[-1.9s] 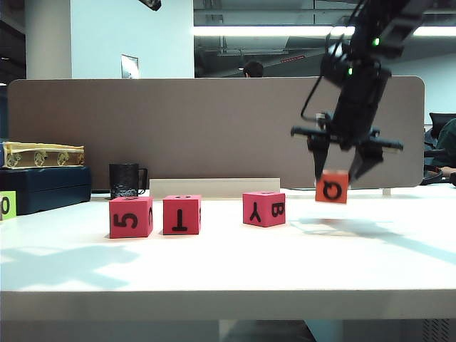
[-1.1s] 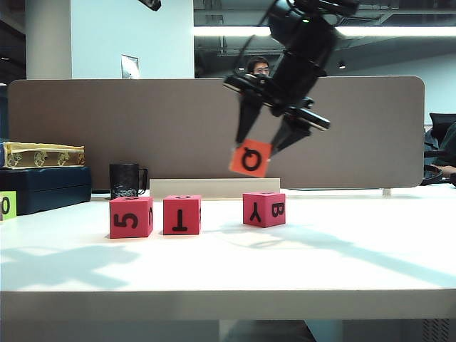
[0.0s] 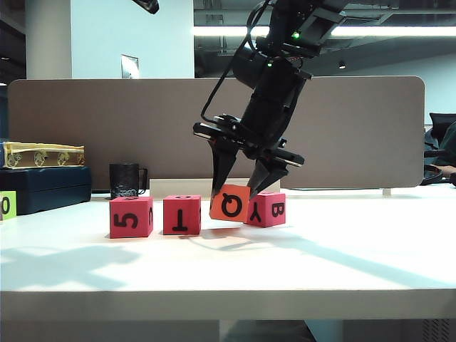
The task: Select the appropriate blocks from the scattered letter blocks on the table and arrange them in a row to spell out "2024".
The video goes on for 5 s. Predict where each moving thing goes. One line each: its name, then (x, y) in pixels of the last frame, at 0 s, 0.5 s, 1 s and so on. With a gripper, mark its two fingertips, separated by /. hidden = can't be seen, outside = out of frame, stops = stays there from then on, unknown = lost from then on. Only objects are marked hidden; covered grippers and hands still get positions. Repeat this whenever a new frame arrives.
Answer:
orange Q block: (230, 203) (230, 208) (231, 213) (234, 208) (234, 209) (230, 212) stops
pink Y block: (264, 209) (264, 209) (264, 209) (264, 209) (264, 209) (264, 209) (264, 209) (264, 209) (264, 209) (266, 209) (279, 207)
robot's left gripper: (153, 9)/(155, 9) (153, 9)/(154, 9) (153, 9)/(154, 9) (153, 9)/(154, 10) (152, 11)/(153, 11) (152, 11)/(153, 11) (151, 12)/(152, 13) (148, 16)/(149, 17) stops
robot's right gripper: (215, 196)/(240, 202) (210, 200)/(244, 208) (199, 197)/(246, 211) (201, 183)/(248, 196) (209, 189)/(257, 199) (203, 209)/(251, 221) (203, 191)/(250, 204) (253, 175)/(297, 173) (261, 191)/(298, 188) (257, 197)/(294, 194) (280, 201)/(310, 196)

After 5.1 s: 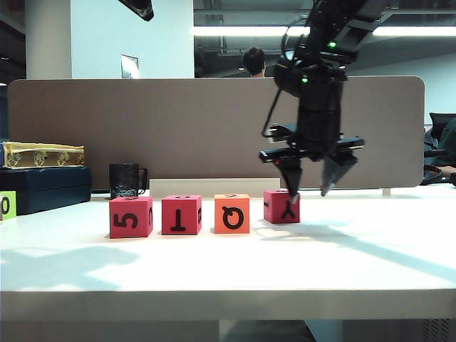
pink Y block: (281, 207) (282, 207) (283, 207) (282, 206) (285, 207) (278, 208) (271, 210) (269, 214) stops
robot's left gripper: (148, 16)/(149, 16) (152, 15)/(153, 15) (152, 15)/(153, 15) (152, 15)/(153, 15) (152, 15)/(153, 15) (152, 15)/(153, 15) (152, 15)/(153, 15) (152, 15)/(153, 15) (149, 15)/(151, 16) (120, 30)/(122, 30) (72, 63)/(74, 63)
robot's right gripper: (292, 201)/(322, 196) (270, 192)/(310, 194) (263, 195)/(305, 197) (270, 199)/(295, 200) (276, 198)/(301, 199) (265, 198)/(292, 202) (254, 198)/(293, 204) (249, 194)/(296, 203) (265, 161)/(284, 164) (297, 174)/(300, 174) (298, 212)/(300, 212)

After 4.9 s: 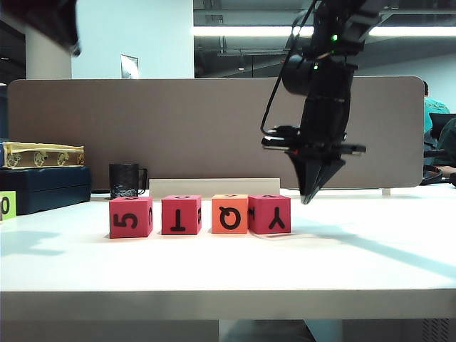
orange Q block: (230, 214) (221, 214) (199, 214) (199, 214) (199, 214) (199, 214) (199, 214) (206, 214) (212, 214) stops
pink Y block: (269, 214) (257, 214) (235, 214) (235, 214) (235, 214) (235, 214) (235, 214) (241, 214) (247, 214) stops
pink T block: (182, 215) (181, 215) (163, 216) (163, 216) (163, 216) (163, 216) (163, 216) (170, 215) (176, 215) stops
robot's left gripper: (76, 53)/(78, 53) (75, 63)/(77, 63) (75, 64)/(76, 64) (75, 68)/(77, 68) (86, 170)/(88, 170) (80, 212)/(82, 211) (101, 216)/(103, 216) (115, 218)/(117, 217) (123, 211)/(125, 211) (116, 194)/(118, 194) (86, 79)/(88, 79)
robot's right gripper: (304, 203)/(306, 203) (274, 219)/(275, 219) (257, 216)/(259, 216) (264, 182)/(266, 182) (250, 113)/(251, 113) (218, 86)/(220, 87) (194, 77)/(196, 78) (194, 77)/(196, 78) (194, 77)/(196, 77) (215, 82)/(216, 82) (270, 89)/(271, 89)

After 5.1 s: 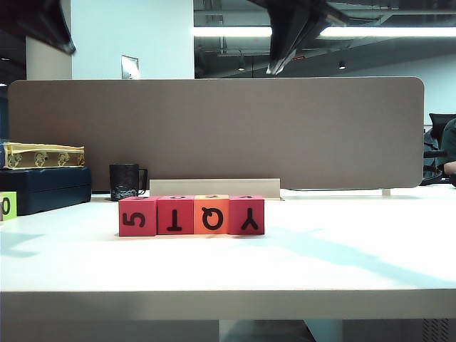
robot's left gripper: (72, 53)/(74, 53) (10, 32)/(12, 31) outside outside outside outside outside stops
robot's right gripper: (274, 72)/(275, 73) (325, 108)/(326, 108) (344, 171)/(346, 172) (347, 176)/(349, 177) (348, 176)/(349, 177) (348, 176)/(349, 177) (347, 176)/(349, 177) (347, 176)/(349, 177) (355, 135)/(356, 135) (455, 23)/outside outside

